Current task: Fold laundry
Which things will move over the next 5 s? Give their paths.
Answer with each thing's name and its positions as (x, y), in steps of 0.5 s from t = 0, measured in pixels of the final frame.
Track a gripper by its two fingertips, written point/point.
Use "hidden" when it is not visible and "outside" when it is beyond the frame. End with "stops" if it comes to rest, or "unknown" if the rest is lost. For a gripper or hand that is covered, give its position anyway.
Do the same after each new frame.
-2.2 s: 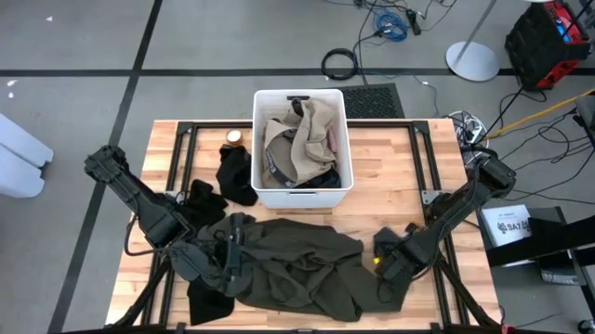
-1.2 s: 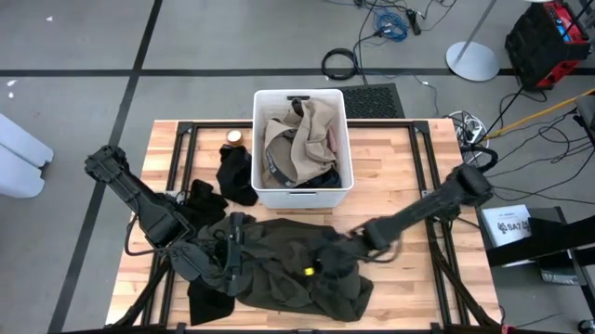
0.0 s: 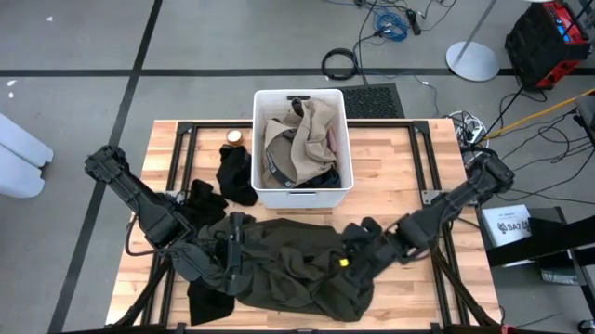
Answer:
dark olive garment: (290, 265) (290, 265) (290, 265) (307, 265) (327, 263) (332, 262) (337, 260) stops
robot's left gripper: (270, 248)/(269, 259) (270, 248)/(269, 259) (270, 248)/(269, 259) (269, 248)/(268, 259) (269, 248)/(268, 259) (267, 252)/(266, 263) (246, 247)/(244, 255) (247, 243)/(245, 257) (242, 246)/(241, 253) (253, 241)/(253, 242) (298, 247)/(298, 247)
robot's right gripper: (339, 261)/(343, 251) (357, 255)/(365, 242) (341, 262)/(352, 245) (347, 258)/(357, 246) (388, 251)/(389, 250) (395, 246)/(396, 245) (393, 248)/(396, 245) (392, 248)/(395, 245) (389, 245)/(392, 242) stops

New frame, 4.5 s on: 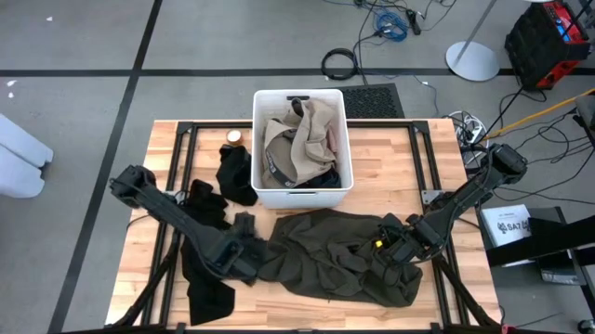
robot's left gripper: (253, 241)/(253, 242) (298, 247)/(298, 247) (313, 243)/(313, 244) (309, 254)/(309, 255) (312, 254)/(311, 257) (299, 245)/(298, 253) (276, 234)/(276, 243) (273, 238)/(272, 247) (267, 238)/(267, 246) (263, 242)/(266, 248) (268, 234)/(271, 239)

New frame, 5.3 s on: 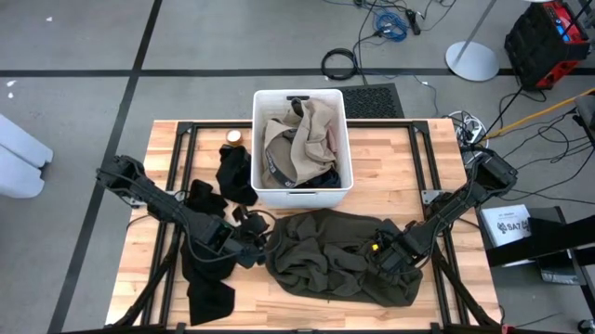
dark olive garment: (342, 258) (342, 258) (342, 258) (342, 258) (342, 258) (341, 258) (336, 259) (329, 259) (320, 257) stops
robot's left gripper: (270, 226)/(273, 232) (267, 227)/(272, 236) (272, 236)/(277, 244) (264, 232)/(271, 237) (271, 244)/(277, 250) (273, 249)/(274, 249) (274, 246)/(274, 246) (278, 243)/(278, 244) (289, 248)/(289, 249) (306, 253)/(306, 254) (307, 253)/(307, 253)
robot's right gripper: (388, 246)/(391, 243) (388, 245)/(390, 243) (388, 245)/(390, 243) (388, 245)/(390, 243) (387, 245)/(390, 243) (387, 245)/(390, 243) (387, 245)/(390, 243) (363, 251)/(365, 249) (328, 247)/(330, 244) (306, 258)/(307, 255) (297, 270)/(298, 267)

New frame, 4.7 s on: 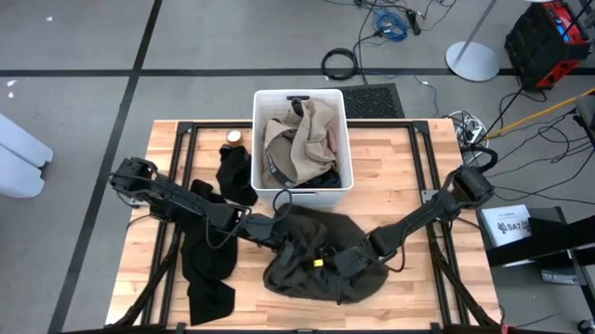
dark olive garment: (323, 256) (321, 262) (321, 265) (321, 265) (321, 265) (321, 265) (321, 265) (321, 265) (318, 264) (315, 263) (314, 268)
robot's right gripper: (299, 262)/(300, 259) (308, 269)/(309, 266) (316, 275)/(317, 265) (325, 272)/(328, 265) (342, 249)/(344, 235) (369, 311)/(367, 292) (365, 320)/(364, 303) (368, 310)/(368, 309) (363, 306)/(363, 306) (317, 262)/(317, 262) (300, 271)/(300, 271)

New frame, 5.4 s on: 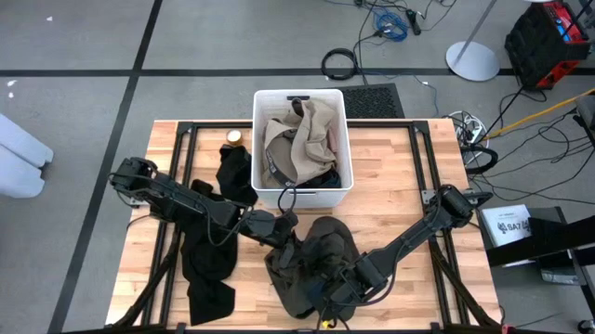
dark olive garment: (313, 268) (313, 268) (313, 268) (315, 269) (317, 269) (318, 270) (319, 270) (318, 269) (314, 269) (322, 269) (311, 246)
robot's left gripper: (311, 253)/(311, 254) (311, 253)/(311, 254) (311, 254)/(311, 254) (309, 257)/(309, 259) (306, 254)/(306, 258) (292, 243)/(290, 248) (273, 239)/(273, 245) (273, 236)/(274, 242) (271, 236)/(272, 243) (271, 233)/(272, 239) (271, 229)/(272, 235)
robot's right gripper: (300, 262)/(299, 260) (297, 267)/(293, 260) (295, 264)/(293, 260) (298, 267)/(298, 266) (315, 266)/(315, 266) (324, 271)/(324, 271) (319, 270)/(317, 261) (313, 276)/(310, 259) (309, 269)/(309, 266) (318, 263)/(318, 262) (328, 241)/(328, 240)

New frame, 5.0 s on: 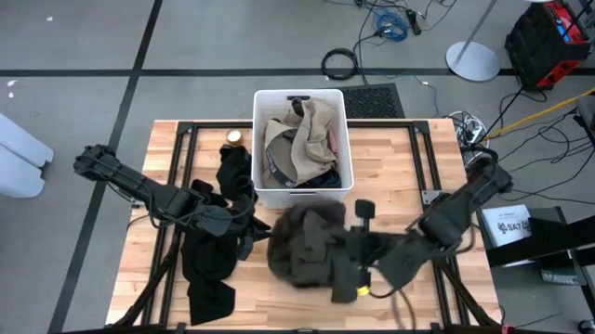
dark olive garment: (311, 246) (318, 217) (318, 237) (319, 257) (317, 265) (315, 261) (320, 263) (329, 270) (332, 264) (332, 255) (333, 250)
robot's right gripper: (328, 241)/(328, 240) (338, 184)/(338, 183) (342, 272)/(342, 271) (302, 270)/(302, 267) (289, 266)/(285, 257) (288, 261)/(281, 245) (295, 266)/(291, 253) (301, 270)/(300, 268) (318, 274)/(317, 271) (334, 253)/(334, 250) (354, 199)/(354, 195)

